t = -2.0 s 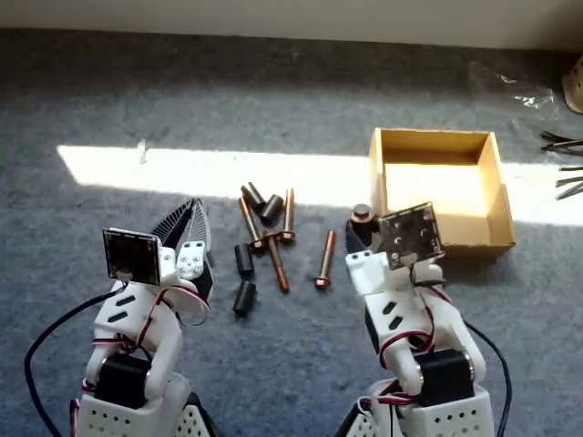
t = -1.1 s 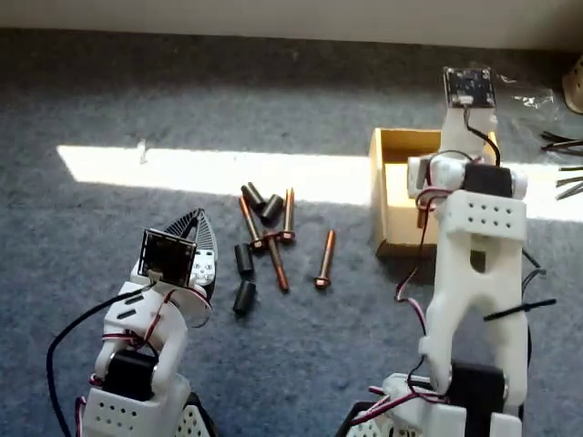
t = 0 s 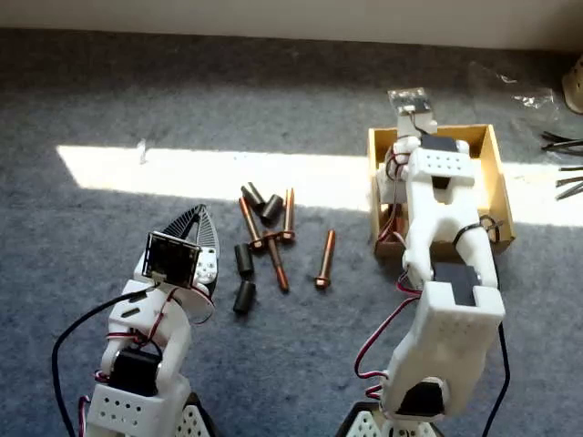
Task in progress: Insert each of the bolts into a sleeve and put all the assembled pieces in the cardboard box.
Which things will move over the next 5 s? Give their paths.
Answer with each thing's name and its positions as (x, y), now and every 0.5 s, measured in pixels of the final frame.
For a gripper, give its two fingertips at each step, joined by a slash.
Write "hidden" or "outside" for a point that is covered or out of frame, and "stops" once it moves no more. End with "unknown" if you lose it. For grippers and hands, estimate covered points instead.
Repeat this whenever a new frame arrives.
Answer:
left gripper: (200, 205)/(204, 205) (200, 204)/(204, 204) (200, 204)/(204, 204) (200, 204)/(204, 204) (200, 204)/(204, 204) (179, 202)/(184, 202) (171, 203)/(177, 203) (160, 202)/(166, 202) (131, 203)/(136, 203) (114, 204)/(119, 204) (95, 209)/(100, 209)
right gripper: (387, 200)/(405, 198) (391, 199)/(415, 197) (408, 184)/(432, 180) (390, 195)/(414, 190) (387, 202)/(412, 196) (346, 207)/(368, 196) (344, 221)/(366, 210) (332, 228)/(354, 219) (305, 250)/(326, 240) (270, 281)/(291, 270) (246, 288)/(268, 280)

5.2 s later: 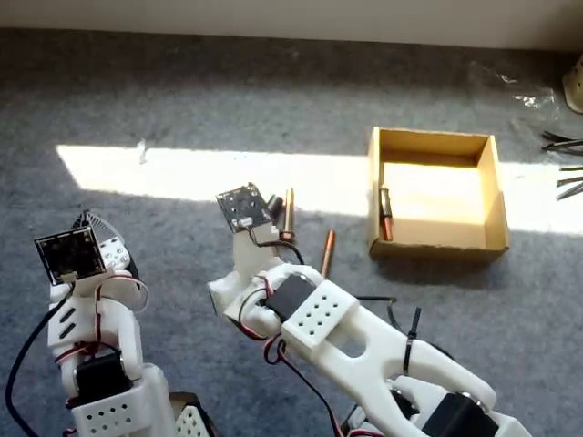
right gripper: (240, 283)/(262, 277) (242, 280)/(266, 278) (245, 289)/(269, 289) (237, 293)/(261, 295) (236, 294)/(259, 296) (236, 294)/(257, 297) (235, 295)/(255, 299) (249, 290)/(268, 294) (275, 295)/(293, 291) (307, 290)/(324, 282) (315, 291)/(331, 280)

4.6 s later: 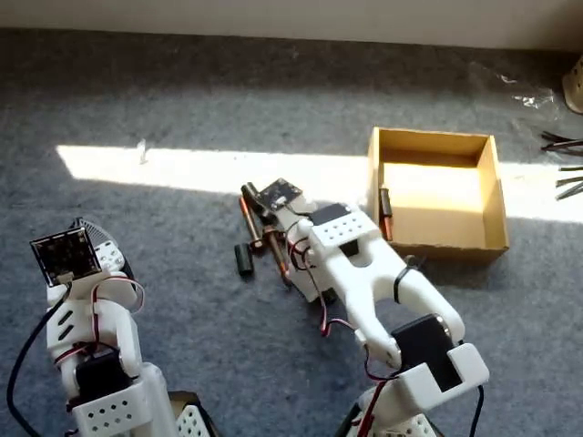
left gripper: (76, 218)/(81, 218) (78, 220)/(84, 220) (78, 220)/(84, 220) (78, 220)/(84, 220) (78, 220)/(84, 220) (78, 220)/(84, 220) (80, 221)/(86, 221) (83, 222)/(89, 221) (105, 221)/(111, 220) (132, 219)/(138, 219) (159, 218)/(165, 218)
right gripper: (314, 289)/(331, 280) (315, 291)/(332, 280) (317, 294)/(333, 282) (318, 296)/(334, 284) (319, 296)/(334, 284) (319, 294)/(334, 282) (318, 281)/(333, 269) (316, 262)/(331, 250) (322, 254)/(339, 243) (331, 249)/(349, 241) (340, 244)/(359, 238)

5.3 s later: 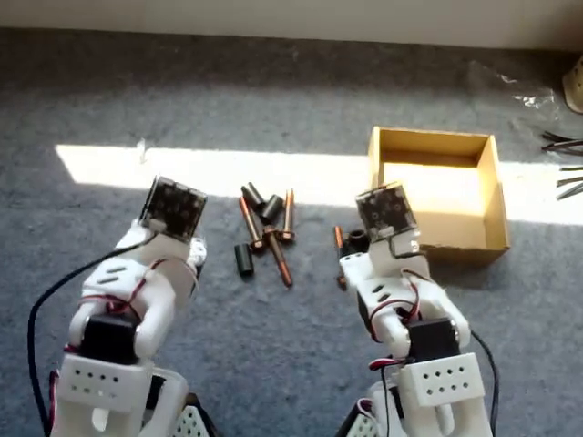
black sleeve: (358, 241) (370, 248) (367, 251) (367, 251) (367, 251) (367, 251) (367, 251) (367, 251) (360, 252) (338, 267) (323, 269)
copper flange bolt: (278, 256) (278, 256) (278, 256) (282, 255) (286, 254) (287, 254) (286, 254) (283, 250) (270, 235) hidden hidden
left gripper: (183, 215)/(189, 215) (242, 221)/(250, 223) (263, 231)/(280, 234) (265, 236)/(285, 235) (267, 240)/(291, 236) (269, 241)/(292, 237) (277, 238)/(294, 237) (278, 234)/(291, 236) (273, 218)/(284, 224) (271, 201)/(281, 209) (263, 188)/(274, 196)
right gripper: (347, 241)/(367, 237) (359, 247)/(380, 244) (356, 249)/(377, 247) (356, 249)/(377, 247) (356, 249)/(377, 247) (356, 249)/(377, 247) (356, 249)/(377, 247) (356, 249)/(377, 247) (349, 252)/(369, 247) (327, 265)/(347, 258) (313, 268)/(332, 259)

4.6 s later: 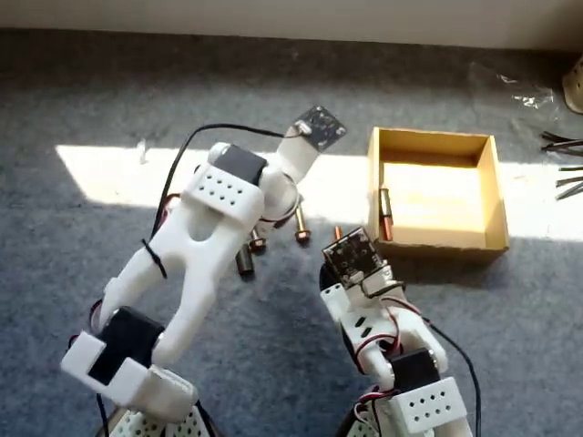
black sleeve: (332, 270) (321, 269) (308, 261) (290, 246) (274, 248) (276, 248) (279, 248) (280, 248) hidden hidden hidden
copper flange bolt: hidden hidden hidden (238, 180) (248, 184) (268, 195) (270, 199) (275, 204) (277, 211) (278, 217) (279, 224)
left gripper: (271, 198)/(281, 206) (261, 185)/(273, 193) (246, 173)/(260, 179) (228, 164)/(247, 166) (238, 169)/(259, 170) (258, 178)/(281, 181) (260, 182)/(283, 185) (265, 188)/(286, 191) (267, 195)/(288, 198) (268, 201)/(289, 204) (269, 207)/(290, 211)
right gripper: (322, 269)/(342, 261) (311, 268)/(330, 259) (297, 260)/(316, 249) (277, 246)/(299, 233) (262, 248)/(283, 235) (264, 247)/(282, 235) (267, 246)/(286, 233) (269, 246)/(289, 233) (271, 245)/(291, 233) (274, 245)/(294, 233) (277, 244)/(297, 233)

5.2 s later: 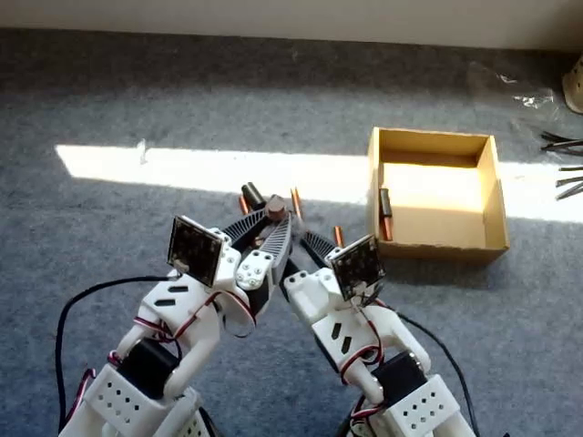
black sleeve: hidden hidden (297, 238) (344, 222) (395, 203) (412, 195) (411, 198) (407, 202) (409, 204) (397, 204) hidden
copper flange bolt: (279, 228) (279, 229) (297, 244) (343, 229) (393, 210) (411, 201) (411, 206) (408, 212) (410, 213) (398, 214) hidden
left gripper: (267, 209)/(290, 213) (266, 209)/(290, 213) (267, 208)/(291, 213) (234, 192)/(253, 193) (202, 187)/(222, 187) (198, 191)/(217, 192) (197, 193)/(216, 193) (197, 193)/(216, 194) (196, 193)/(216, 194) (195, 193)/(214, 194) (189, 192)/(199, 193)
right gripper: (281, 243)/(302, 231) (281, 243)/(302, 230) (286, 237)/(306, 224) (332, 217)/(355, 212) (382, 198)/(406, 196) (403, 193)/(423, 193) (403, 197)/(422, 196) (398, 201)/(419, 200) (399, 192)/(425, 190) (397, 161)/(423, 158) (375, 150)/(401, 144)

